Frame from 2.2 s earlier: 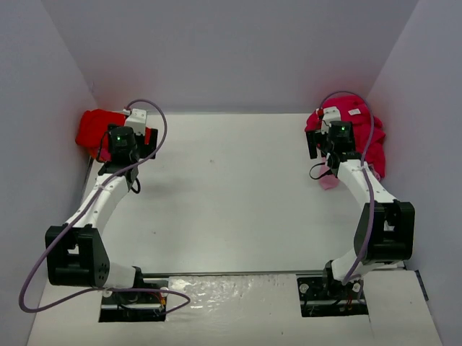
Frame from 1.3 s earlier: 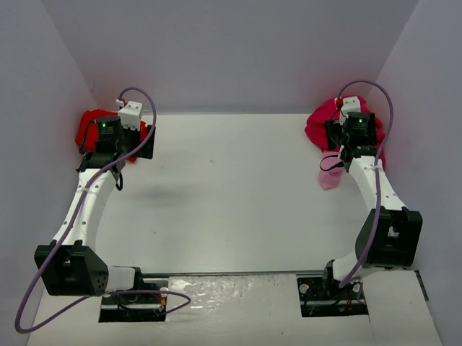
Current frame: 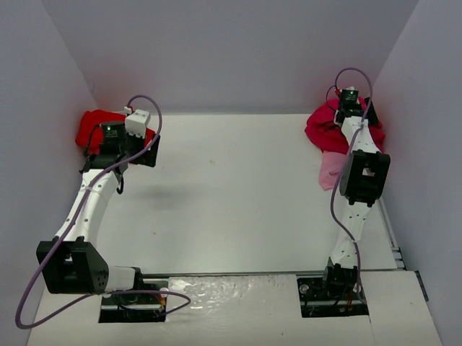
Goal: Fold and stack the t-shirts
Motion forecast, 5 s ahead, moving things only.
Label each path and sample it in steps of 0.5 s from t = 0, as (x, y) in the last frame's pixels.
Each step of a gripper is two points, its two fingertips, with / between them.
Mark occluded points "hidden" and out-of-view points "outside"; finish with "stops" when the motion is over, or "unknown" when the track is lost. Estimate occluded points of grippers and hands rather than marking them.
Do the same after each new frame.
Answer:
crimson t-shirt: (348, 132) (348, 132) (348, 132) (348, 132) (348, 131) (345, 125) (313, 139) (286, 169) (280, 177) stops
left gripper: (154, 166)/(121, 159) (154, 166)/(121, 159) (154, 167)/(121, 159) (154, 168)/(122, 160) (154, 169)/(124, 161) (154, 169)/(124, 160) (154, 169)/(124, 160) (158, 173)/(130, 163) (185, 190)/(158, 180) (221, 213)/(196, 204) (258, 236)/(233, 228)
right gripper: (339, 128)/(373, 125) (344, 132)/(372, 126) (345, 127)/(376, 120) (351, 123)/(377, 117) (353, 122)/(357, 121) (343, 100)/(348, 99) (293, 121)/(298, 119) (281, 166)/(293, 155) (295, 177)/(311, 163) (305, 179)/(321, 168) (316, 181)/(331, 172)

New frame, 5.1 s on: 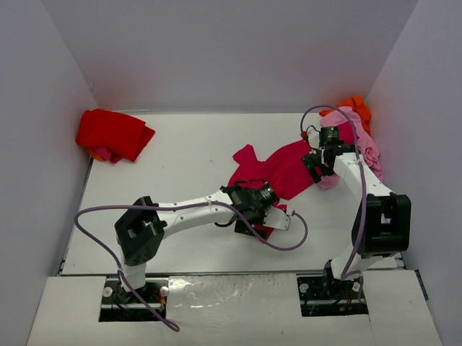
crimson t-shirt: (280, 177) (280, 177) (280, 177) (280, 177) (280, 173) (269, 170) (270, 171) (274, 172) stops
left gripper: (263, 239)/(238, 231) (265, 242)/(245, 232) (268, 246)/(251, 233) (264, 240)/(255, 233) (253, 195)/(249, 193) (219, 157)/(216, 155) (228, 182)/(219, 179) (247, 205)/(232, 202) (253, 212)/(235, 211) (253, 212)/(236, 211) (251, 207)/(234, 206)
right gripper: (317, 182)/(332, 173) (327, 182)/(342, 175) (338, 183)/(353, 177) (339, 184)/(354, 178) (340, 186)/(356, 180) (335, 187)/(351, 181) (328, 191)/(345, 183) (324, 195)/(341, 187) (323, 201)/(340, 192) stops

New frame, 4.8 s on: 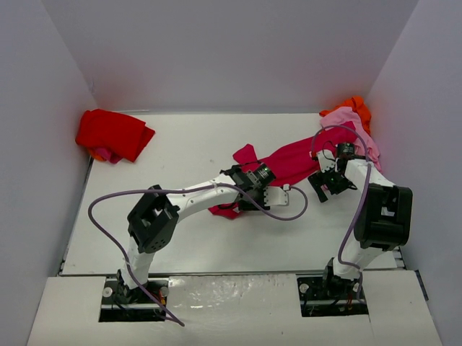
crimson t-shirt: (274, 172) (274, 172) (274, 172) (274, 172) (274, 172) (274, 172) (270, 172) (261, 170) (259, 169) (257, 169) (258, 166)
left gripper: (256, 210)/(240, 209) (245, 203)/(229, 203) (244, 205)/(229, 204) (250, 206)/(234, 205) (253, 211)/(236, 210) (247, 210)/(237, 209) (232, 195)/(228, 194) (209, 162)/(206, 160) (202, 154)/(198, 152) stops
right gripper: (323, 202)/(340, 192) (321, 203)/(339, 194) (321, 203)/(339, 194) (321, 203)/(339, 194) (321, 203)/(339, 194) (321, 203)/(339, 194) (319, 194)/(335, 185) (313, 171)/(327, 162) (284, 169)/(296, 158) (262, 178)/(272, 163) (249, 165)/(268, 149)

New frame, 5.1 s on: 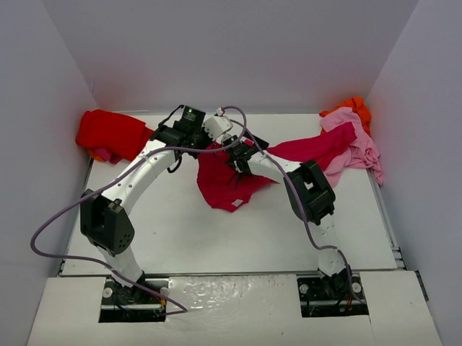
crimson t-shirt: (258, 165) (257, 163) (256, 163) (256, 161) (247, 161) (211, 159) stops
left gripper: (199, 153)/(196, 151) (197, 150)/(193, 148) (196, 149)/(193, 146) (192, 146)/(188, 143) (177, 137)/(173, 135) (154, 125)/(150, 123) (154, 125)/(150, 123) (154, 125)/(150, 123) (154, 127)/(150, 124) (155, 130)/(151, 128) (155, 133)/(152, 130)
right gripper: (246, 163)/(267, 146) (267, 156)/(289, 139) (286, 155)/(308, 139) (300, 156)/(321, 141) (299, 157)/(320, 141) (289, 161)/(308, 143) (292, 171)/(309, 147) (286, 174)/(301, 153) (283, 168)/(294, 154) (287, 160)/(298, 149) (288, 161)/(299, 150)

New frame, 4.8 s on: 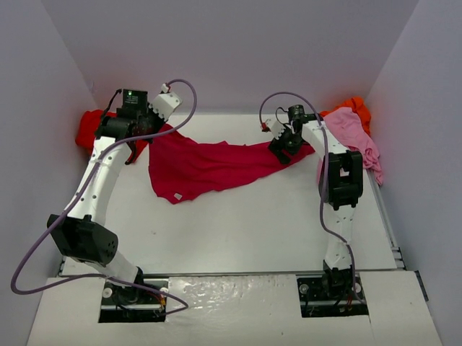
crimson t-shirt: (212, 161) (212, 161) (212, 161) (212, 161) (212, 161) (213, 160) (212, 156) (208, 146) (201, 166) (199, 170) (199, 170)
left gripper: (155, 133)/(152, 130) (155, 133)/(152, 130) (155, 133)/(152, 131) (155, 133)/(152, 131) (155, 133)/(152, 131) (155, 132)/(151, 130) (151, 124)/(147, 122) (141, 114)/(137, 112) (142, 134)/(138, 132) (142, 139)/(139, 137) (143, 140)/(139, 138)
right gripper: (286, 163)/(297, 151) (290, 158)/(301, 147) (291, 159)/(302, 149) (292, 160)/(302, 150) (292, 160)/(301, 150) (295, 157)/(298, 154) (298, 141)/(301, 138) (296, 118)/(299, 116) (283, 173)/(286, 171) (280, 185)/(283, 182) (279, 185)/(282, 182)

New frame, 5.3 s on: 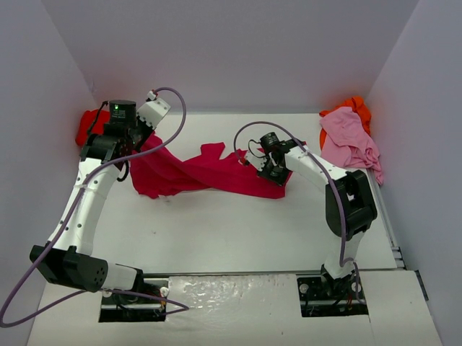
crimson t-shirt: (199, 171) (199, 170) (202, 148) (209, 123) (197, 144) (189, 168) (204, 166) (212, 142) (200, 155) (191, 168) (210, 173)
left gripper: (143, 141)/(139, 139) (143, 139)/(139, 137) (133, 110)/(129, 109) (108, 82)/(104, 81) (60, 87)/(55, 87) (38, 88)/(34, 89) (96, 77)/(92, 75) (113, 76)/(109, 74) (67, 77)/(63, 77) (31, 77)/(26, 78) (110, 68)/(106, 66)
right gripper: (279, 185)/(282, 182) (281, 185)/(284, 182) (292, 136)/(296, 133) (322, 93)/(326, 89) (347, 91)/(350, 88) (357, 91)/(360, 88) (337, 95)/(339, 91) (332, 94)/(335, 91) (347, 100)/(350, 96) (359, 107)/(362, 103) (332, 119)/(335, 115)

